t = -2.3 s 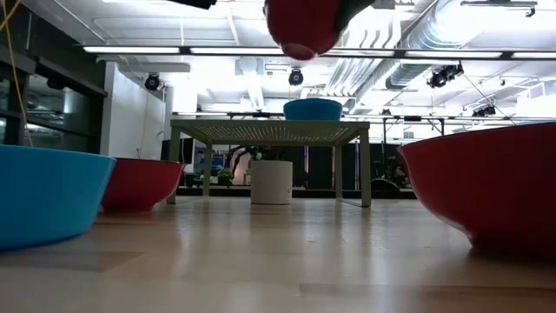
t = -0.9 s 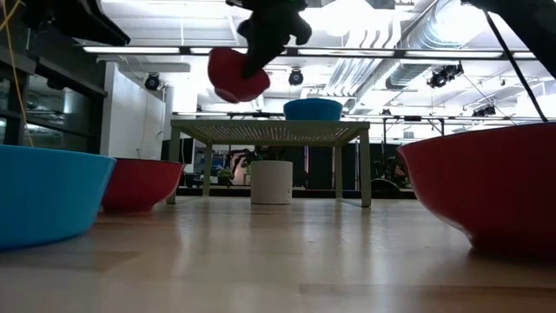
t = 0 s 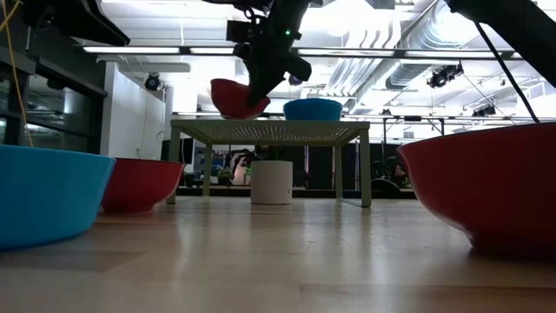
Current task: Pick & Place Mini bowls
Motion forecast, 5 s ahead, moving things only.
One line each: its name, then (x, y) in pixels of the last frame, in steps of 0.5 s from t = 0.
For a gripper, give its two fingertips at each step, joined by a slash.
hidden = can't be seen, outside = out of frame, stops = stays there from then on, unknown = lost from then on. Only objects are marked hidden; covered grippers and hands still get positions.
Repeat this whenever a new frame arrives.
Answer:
robot's right gripper: (251, 105)/(251, 105) (252, 106)/(252, 106) (254, 114)/(254, 114) (256, 114)/(254, 113) (255, 114)/(249, 111) (255, 112)/(246, 106) (266, 82)/(260, 79) (318, 51)/(314, 55) (363, 53)/(359, 61) (458, 53)/(456, 66) (492, 83)/(490, 103)

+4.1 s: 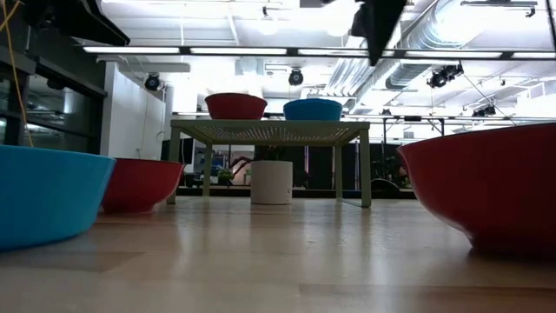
red bowl: (521, 187) (521, 187) (521, 187) (522, 186) (524, 183) (535, 183) (417, 95) (307, 24) (259, 19) (242, 49) (237, 72)
robot's right gripper: (381, 56)/(377, 64) (476, 60)/(473, 74) (493, 88)/(491, 109) (526, 143)/(518, 161) (529, 183)/(521, 194) (516, 182)/(516, 183) (406, 102)/(406, 102) (310, 35)/(310, 35) (274, 30)/(274, 30) (256, 66)/(256, 66) (263, 84)/(263, 84)

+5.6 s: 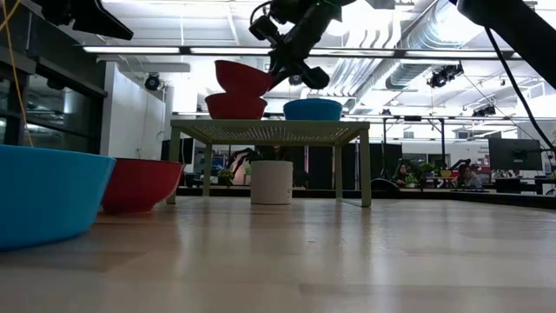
red bowl: (243, 80) (237, 92) (235, 96) (234, 102) stops
robot's left gripper: (134, 37)/(133, 39) (134, 37)/(132, 39) (134, 37)/(132, 39) (134, 37)/(132, 39) (134, 37)/(132, 39) (134, 37)/(132, 38) (134, 36)/(132, 38) (134, 37)/(131, 38) (133, 39)/(130, 39) (130, 43)/(125, 43) (123, 51)/(117, 51)
robot's right gripper: (266, 87)/(266, 87) (260, 97)/(260, 97) (258, 101)/(258, 101) (257, 100)/(259, 102) (254, 90)/(262, 98) (280, 58)/(287, 64) (335, 27)/(338, 30) (379, 40)/(381, 42) (520, 47)/(523, 51) outside outside

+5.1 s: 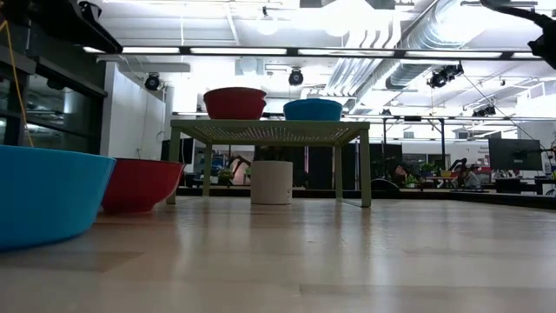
blue bowl: hidden hidden hidden hidden hidden hidden (480, 47) (404, 44) (339, 45) (318, 68) (309, 87)
robot's right gripper: outside outside outside outside outside outside (508, 91)/(508, 92) (404, 70)/(404, 70) (348, 61)/(348, 61) (328, 81)/(328, 81) (328, 100)/(328, 100)

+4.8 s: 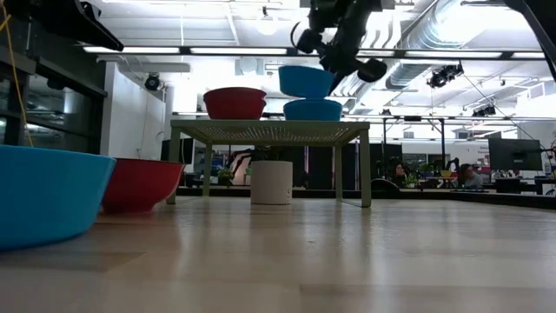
blue bowl: (306, 82) (314, 94) (314, 97) (314, 100) (314, 102) (314, 102) (314, 102) (312, 106) stops
robot's left gripper: (123, 51)/(118, 50) (120, 56)/(113, 55) (120, 56)/(113, 55) (118, 56)/(111, 55) (118, 55)/(111, 54) (119, 55)/(111, 54) (118, 55)/(111, 54) (120, 53)/(113, 52) (125, 46)/(115, 41) (101, 74)/(83, 61) (98, 103)/(74, 99)
robot's right gripper: (327, 94)/(327, 94) (337, 103)/(337, 103) (336, 102)/(337, 103) (332, 100)/(342, 103) (343, 72)/(352, 77) (334, 69)/(335, 69) (325, 77)/(325, 77) (328, 93)/(328, 93) (335, 61)/(335, 61) (363, 53)/(363, 53) (369, 57)/(369, 57)

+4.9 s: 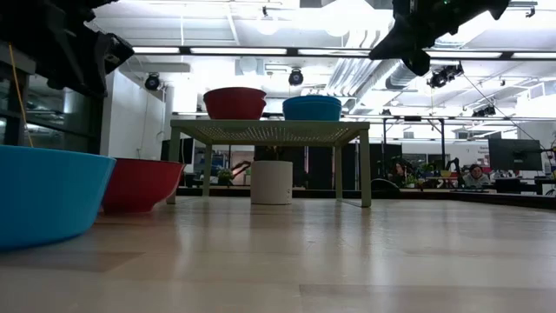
red bowl: (131, 184) (131, 184) (131, 180) (131, 163) (145, 101) (203, 35) (227, 63) (240, 81) (238, 88) (235, 90) (234, 92)
robot's left gripper: (102, 93)/(81, 87) (86, 153)/(58, 154) (91, 182)/(64, 187) (84, 177)/(83, 177) (104, 89)/(103, 88) (182, 42)/(182, 42) (207, 66)/(206, 66) (217, 86)/(217, 86) (212, 93)/(212, 93) (224, 91)/(213, 93) (220, 52)/(205, 54)

